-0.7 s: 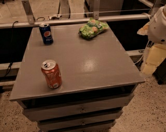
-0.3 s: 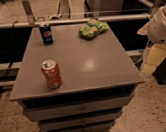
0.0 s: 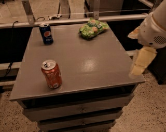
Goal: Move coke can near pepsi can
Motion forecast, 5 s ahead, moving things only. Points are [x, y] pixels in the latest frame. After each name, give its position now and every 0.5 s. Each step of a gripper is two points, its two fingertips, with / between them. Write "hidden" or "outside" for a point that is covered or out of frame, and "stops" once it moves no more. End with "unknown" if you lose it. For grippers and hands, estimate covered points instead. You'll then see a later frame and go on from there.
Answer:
red coke can: [52, 74] [52, 74] [52, 74] [52, 74] [52, 74] [52, 72] [53, 71] [62, 61] [62, 59] [65, 52] [68, 43]
robot gripper: [132, 77]/[128, 36] [105, 80]/[103, 44] [85, 84]/[85, 50] [68, 89]/[71, 54] [51, 94]/[58, 59] [47, 87]/[54, 61] [43, 80]/[50, 63] [53, 68]/[59, 54] [53, 65]/[60, 51] [56, 58]/[63, 45] [59, 47]/[66, 36]

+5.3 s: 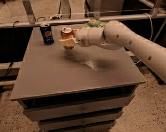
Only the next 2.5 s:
red coke can: [68, 38] [64, 36] [62, 36] [61, 35] stops
robot gripper: [60, 41]/[66, 32] [57, 39]/[63, 30] [55, 38]/[61, 30] [54, 38]/[61, 29] [55, 40]/[66, 28] [55, 43]/[71, 26]

